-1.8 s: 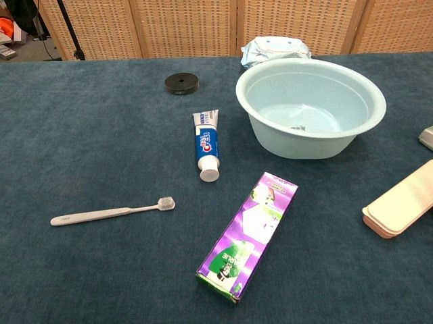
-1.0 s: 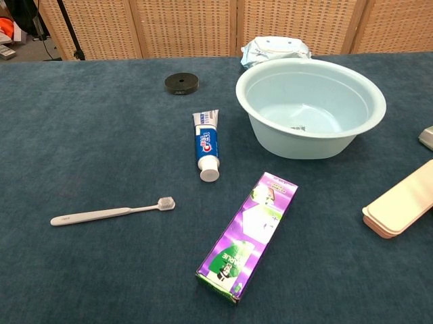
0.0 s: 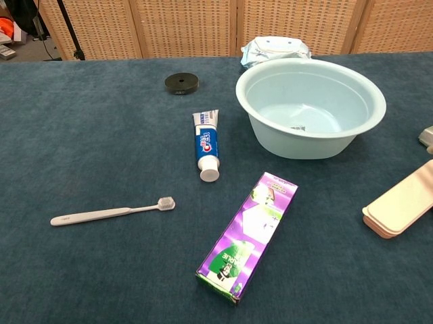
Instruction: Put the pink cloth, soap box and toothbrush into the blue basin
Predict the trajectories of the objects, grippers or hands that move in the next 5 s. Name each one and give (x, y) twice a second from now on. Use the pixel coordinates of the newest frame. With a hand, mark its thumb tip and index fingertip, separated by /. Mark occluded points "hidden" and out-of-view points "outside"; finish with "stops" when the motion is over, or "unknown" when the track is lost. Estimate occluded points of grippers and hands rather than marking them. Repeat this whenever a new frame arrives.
pink mesh cloth: hidden hidden hidden hidden (432, 101) (404, 87) (357, 83) (327, 102) (316, 112) stops
right robot hand: (432, 192)/(428, 150) outside outside outside outside (365, 102)/(351, 57) (335, 103)/(322, 62) (327, 110)/(299, 56) (351, 105)/(311, 38) (432, 116)/(383, 57) (432, 196)/(421, 145)

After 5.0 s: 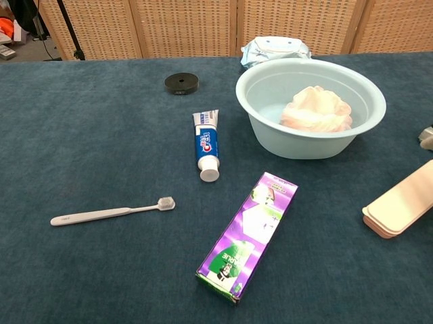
long pink soap box: (409, 198) (409, 198) (409, 198) (409, 199) (413, 203) (422, 199) (429, 174) (430, 132) (404, 93) (344, 87) (317, 98)
right robot hand: (432, 196)/(421, 145) (432, 218)/(397, 175) (424, 225)/(384, 184) (414, 229)/(377, 189) (414, 238)/(385, 203) (419, 232)/(394, 197) (430, 198)/(412, 166) (432, 149)/(422, 118) (398, 122)/(376, 88) (331, 116)/(309, 82) (307, 123)/(285, 93)

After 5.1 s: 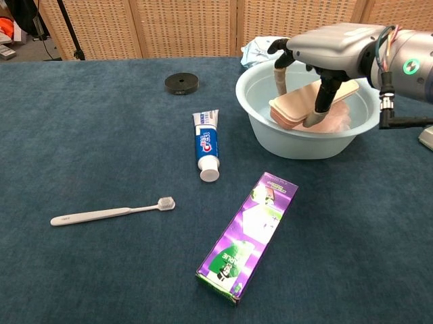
right robot hand: (304, 125)/(282, 96) (309, 107)/(268, 51) (382, 111)/(334, 49) (413, 164)/(378, 104) (432, 200)/(419, 145) outside outside outside outside outside outside
left robot hand: outside outside outside outside outside outside (0, 169)/(8, 121) (21, 189)/(38, 150) (52, 209)/(72, 179) (77, 217)/(91, 193) (83, 221)/(94, 199)

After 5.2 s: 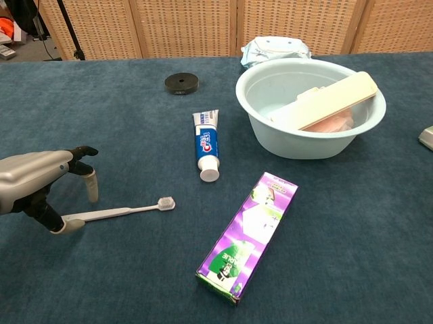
white toothbrush: (113, 212) (113, 212) (111, 219) (103, 206) (99, 177) (113, 133) (149, 93) (195, 59) (239, 48) (283, 49) (302, 72)
left robot hand: (83, 223)/(93, 200) (90, 227)/(99, 208) (90, 226)/(92, 213) (83, 211)/(85, 199) (79, 183)/(81, 170) (92, 140)/(94, 127) (127, 99)/(130, 86) (173, 64)/(176, 52) (218, 53)/(220, 40) (260, 53)/(262, 41) (282, 69)/(289, 49)

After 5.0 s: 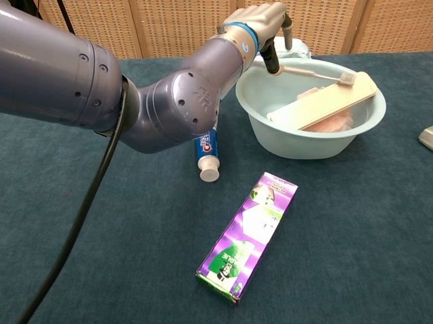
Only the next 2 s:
white toothbrush: (302, 72) (302, 97) stops
left robot hand: (282, 69)/(289, 49) (276, 72)/(287, 15) (201, 63)/(211, 4) (81, 73)/(102, 12) (20, 61)/(34, 0)

